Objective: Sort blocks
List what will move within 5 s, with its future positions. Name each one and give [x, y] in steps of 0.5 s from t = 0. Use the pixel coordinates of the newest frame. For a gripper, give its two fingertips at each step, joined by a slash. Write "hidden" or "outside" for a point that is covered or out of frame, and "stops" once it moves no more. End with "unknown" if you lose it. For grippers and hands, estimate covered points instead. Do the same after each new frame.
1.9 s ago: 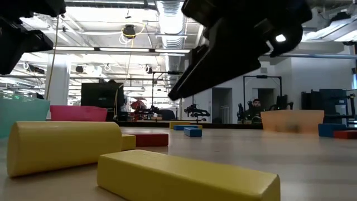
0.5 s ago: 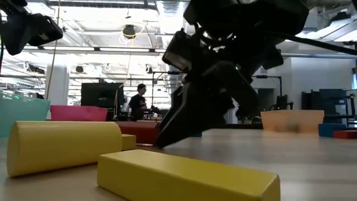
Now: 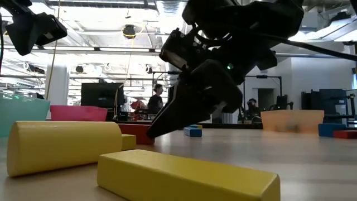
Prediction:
red rectangular block: [131, 134] [128, 134] [123, 134] [121, 132] [120, 130] [118, 128] [121, 103] [126, 72] [128, 54] [129, 55] [124, 67]
robot's left gripper: [25, 52]/outside [31, 53]/outside [36, 55]/outside [46, 79]/[6, 63] [72, 73]/[42, 60] [83, 74]/[59, 64] [100, 72]/[84, 66] [130, 53]/[122, 49] [125, 53]/[119, 50] [122, 53]/[120, 53] [120, 66]/[118, 67]
robot's right gripper: [148, 135]/[147, 133] [147, 141]/[147, 137] [139, 135]/[143, 132] [136, 129]/[139, 128] [136, 129]/[140, 128] [137, 127]/[138, 127] [135, 68]/[135, 69] [146, 50]/[146, 51] [147, 52]/[147, 53] [147, 53]/[148, 54] [157, 71]/[159, 73]

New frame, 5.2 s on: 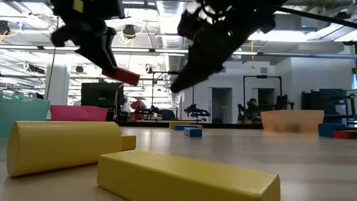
red rectangular block: [120, 75] [103, 82] [87, 88] hidden hidden hidden hidden hidden hidden hidden hidden
robot's left gripper: [116, 71]/[115, 72] [101, 72]/[101, 73] [81, 81]/[82, 83] [77, 97]/[78, 98] [80, 99]/[83, 102] [98, 83]/[102, 85] [109, 58]/[110, 55] [113, 53]/[112, 48] [116, 60]/[112, 56] [86, 58]/[68, 47] [60, 46]/[32, 28]
robot's right gripper: [172, 91]/[174, 92] [191, 104]/[190, 104] [226, 132]/[220, 129] [246, 137]/[236, 133] [247, 136]/[236, 132] [223, 124]/[216, 121] [199, 120]/[204, 120] [193, 120]/[203, 121] [190, 120]/[202, 123] [195, 127]/[205, 127] [192, 125]/[202, 126]

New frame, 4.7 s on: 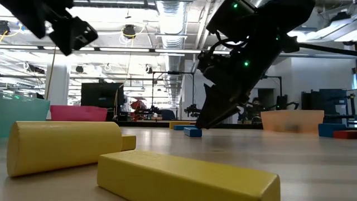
blue rectangular block: [192, 132] [192, 132] [192, 132] [193, 131] [194, 130] [208, 112] [242, 68] [272, 73] [281, 83] [290, 94] [297, 105]
robot's left gripper: [67, 54]/[43, 39] [71, 39]/[45, 22] [89, 43]/[70, 32] [94, 58]/[77, 50] [93, 60]/[75, 52] [98, 53]/[81, 44] [104, 45]/[86, 36] [108, 39]/[91, 29] [106, 52]/[89, 43] [112, 39]/[93, 27] [111, 14]/outside
robot's right gripper: [196, 127]/[205, 127] [190, 124]/[201, 125] [185, 120]/[197, 123] [184, 135]/[197, 136] [190, 138]/[193, 137] [200, 105]/[201, 104] [242, 69]/[244, 69] [273, 74]/[275, 73] [287, 79]/[290, 77] [294, 87]/[296, 86] [299, 107]/[302, 106]

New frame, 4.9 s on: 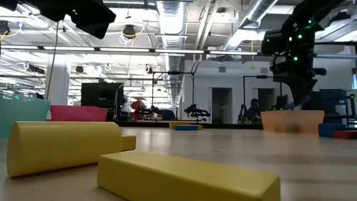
blue rectangular block: [297, 103] [295, 113] [293, 123] [292, 128] stops
robot's left gripper: [112, 17]/[90, 2] [110, 7]/outside [105, 5]/outside [105, 5]/outside [104, 8]/outside [72, 22]/outside outside outside outside outside [10, 98]/outside
robot's right gripper: [298, 104]/[301, 103] [298, 111]/[303, 110] [294, 111]/[302, 109] [285, 99]/[295, 98] [275, 78]/[284, 80] [266, 62]/[269, 68] [263, 53]/[261, 63] [258, 66]/[254, 75] [252, 63]/[249, 73] [249, 59]/[245, 69] [249, 41]/[242, 54]

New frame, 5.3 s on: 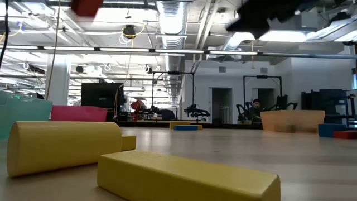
red block: [87, 3] hidden hidden hidden hidden [128, 23] [99, 72] [86, 94] hidden hidden hidden
robot's left gripper: outside outside outside outside outside [134, 36]/[125, 28] [100, 75]/[99, 77] [85, 92]/[86, 93] [84, 106]/[87, 107] [86, 99]/[89, 100] [93, 72]/[94, 70]
robot's right gripper: [236, 12]/[226, 29] outside outside outside outside outside outside outside outside outside/[246, 5] [293, 10]/[263, 27]

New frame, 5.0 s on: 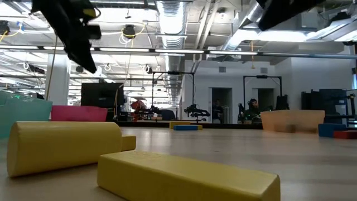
robot's left gripper: [93, 72]/[94, 70] [92, 56]/[89, 49] [104, 49]/[95, 39] [113, 73]/[100, 64] [120, 67]/[105, 58] [124, 63]/[109, 54] [124, 62]/[109, 53] [126, 60]/[111, 51] [128, 59]/[113, 50] [128, 58]/[113, 49] [130, 56]/[115, 47]
robot's right gripper: [293, 10]/[263, 27] outside outside outside outside outside outside outside outside outside outside

